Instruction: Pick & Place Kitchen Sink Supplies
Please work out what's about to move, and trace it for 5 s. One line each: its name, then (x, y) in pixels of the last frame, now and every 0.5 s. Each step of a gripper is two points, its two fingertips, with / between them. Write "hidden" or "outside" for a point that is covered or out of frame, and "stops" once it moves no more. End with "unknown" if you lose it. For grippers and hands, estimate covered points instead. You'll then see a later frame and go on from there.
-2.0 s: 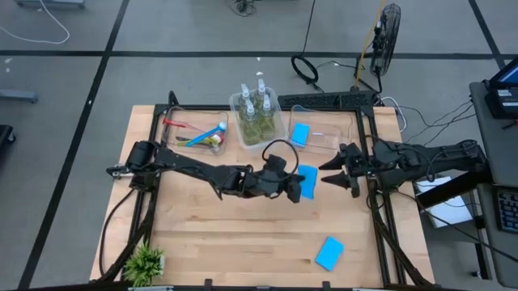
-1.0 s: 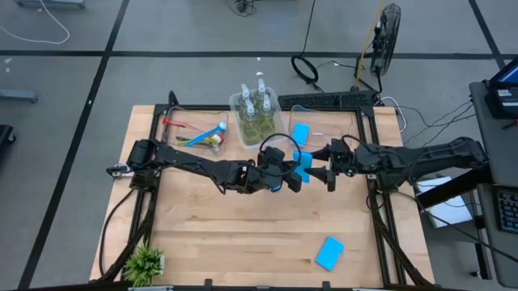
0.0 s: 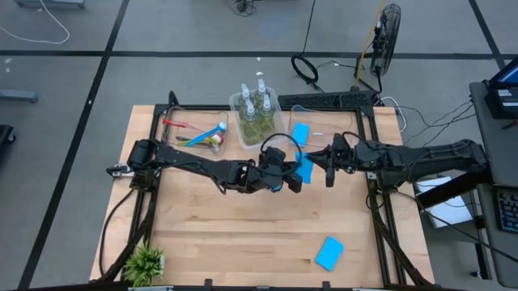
blue sponge: (303, 167) (318, 140) (324, 125) (318, 129) (314, 133) (313, 134) stops
robot's left gripper: (297, 163)/(297, 163) (288, 169)/(294, 172) (282, 173)/(292, 179) (280, 175)/(289, 182) (278, 174)/(288, 182) (279, 174)/(288, 182) (277, 174)/(286, 182) (272, 172)/(282, 179) (261, 171)/(270, 176) (259, 169)/(269, 173) (265, 176)/(274, 180)
robot's right gripper: (306, 155)/(306, 154) (326, 126)/(326, 126) (324, 118)/(324, 118) (318, 116)/(318, 116) (317, 123)/(317, 123) (315, 126)/(316, 125) (312, 125)/(319, 120) (315, 123)/(321, 115) (324, 138)/(324, 128) (335, 154)/(330, 144) (337, 155)/(332, 145)

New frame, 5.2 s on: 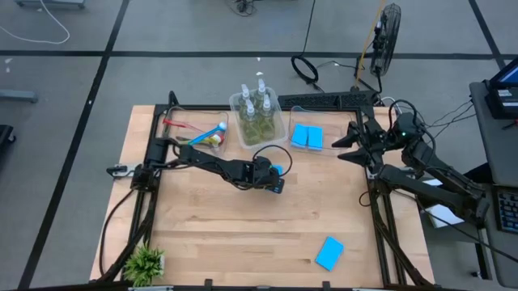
blue sponge: (274, 178) (278, 180) (291, 185) (305, 180) (308, 164) (306, 147) (304, 137) stops
robot's left gripper: (265, 178)/(275, 181) (269, 182)/(272, 183) (281, 189)/(281, 189) (306, 186)/(306, 186) (304, 168)/(304, 169) (300, 145)/(300, 145) (296, 135)/(297, 135) (294, 132)/(294, 132) (293, 133)/(293, 133) (294, 135)/(294, 135) (292, 136)/(293, 137)
robot's right gripper: (337, 155)/(332, 145) (337, 155)/(331, 146) (336, 156)/(331, 147) (342, 165)/(334, 158) (342, 165)/(334, 157) (332, 144)/(330, 136) (326, 140)/(325, 132) (316, 140)/(315, 129) (306, 136)/(308, 125) (299, 135)/(301, 127) (303, 130)/(303, 129)

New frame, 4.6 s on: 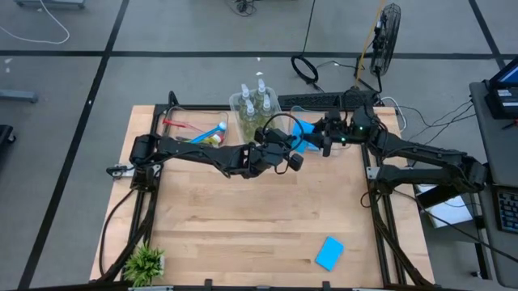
blue sponge: (302, 136) (303, 135) (319, 128) (336, 120) (335, 120) (333, 129) (331, 134) stops
robot's left gripper: (294, 136)/(294, 136) (292, 136)/(293, 138) (278, 133)/(282, 137) (254, 144)/(259, 148) (254, 147)/(259, 151) (254, 151)/(260, 155) (254, 150)/(260, 155) (254, 150)/(260, 155) (254, 151)/(260, 156) stops
robot's right gripper: (299, 134)/(300, 128) (304, 129)/(304, 129) (323, 120)/(323, 120) (339, 117)/(339, 117) (338, 116)/(338, 116) (332, 124)/(332, 124) (332, 130)/(332, 130) (330, 131)/(334, 129) (331, 127)/(337, 124) (328, 132)/(331, 128) (336, 145)/(336, 144)

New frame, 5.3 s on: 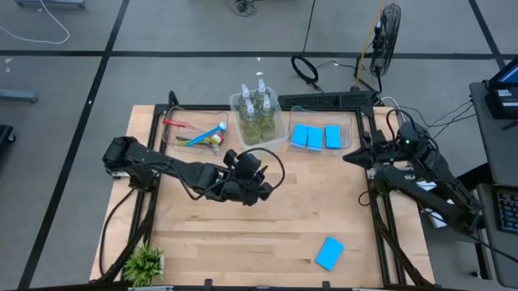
robot's left gripper: (262, 160)/(267, 165) (279, 181)/(283, 187) (281, 191)/(284, 197) (281, 182)/(285, 187) (279, 180)/(283, 186) (277, 183)/(281, 189) (273, 194)/(276, 201) (268, 210)/(271, 217) stops
robot's right gripper: (342, 157)/(342, 157) (346, 162)/(346, 162) (357, 176)/(357, 175) (352, 175)/(352, 175) (334, 190)/(334, 190) (341, 224)/(341, 223) (339, 246)/(338, 246) (334, 253)/(333, 252) (334, 257)/(327, 250) (331, 249)/(323, 241) (331, 244)/(324, 236)

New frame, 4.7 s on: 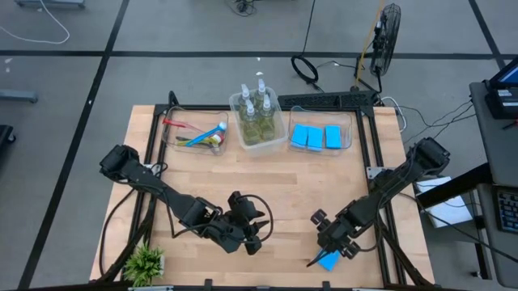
blue sponge: (330, 254) (328, 247) (326, 240) (321, 230) (328, 236) (356, 244) (364, 248) (331, 230) (322, 194) (324, 157) (326, 127)
robot's left gripper: (266, 215)/(269, 222) (266, 214)/(269, 220) (266, 213)/(269, 220) (266, 213)/(269, 220) (266, 213)/(269, 220) (266, 213)/(269, 220) (266, 213)/(269, 220) (266, 213)/(269, 220) (267, 210)/(270, 217) (269, 203)/(272, 209) (271, 193)/(274, 200)
robot's right gripper: (331, 247)/(323, 239) (333, 242)/(326, 235) (330, 228)/(326, 223) (326, 216)/(326, 216) (327, 223)/(327, 223) (352, 240)/(352, 240) (370, 246)/(370, 246) (331, 229)/(331, 229) (332, 190)/(332, 190) (334, 160)/(334, 160) (337, 128)/(337, 128)

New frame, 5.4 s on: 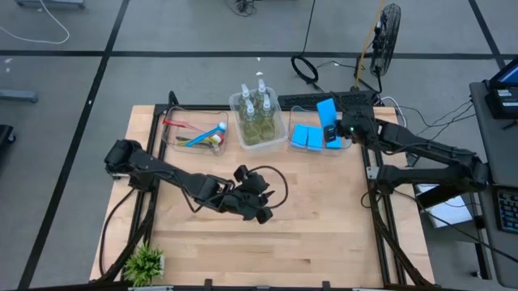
blue sponge: (327, 114) (328, 116) (329, 117) (329, 120) (328, 125) (326, 130) (325, 134) stops
robot's left gripper: (270, 185)/(274, 191) (254, 168)/(258, 174) (231, 163)/(233, 169) (216, 158)/(219, 164) (209, 157)/(211, 163) (204, 161)/(205, 167) (202, 164)/(202, 170) stops
robot's right gripper: (335, 121)/(335, 121) (339, 118)/(339, 118) (340, 120)/(340, 120) (336, 129)/(336, 129) (336, 134)/(336, 134) (335, 136)/(335, 136) (335, 136)/(336, 136) (332, 135)/(335, 135) (326, 125)/(327, 125) (320, 128)/(320, 128) (327, 145)/(327, 145)

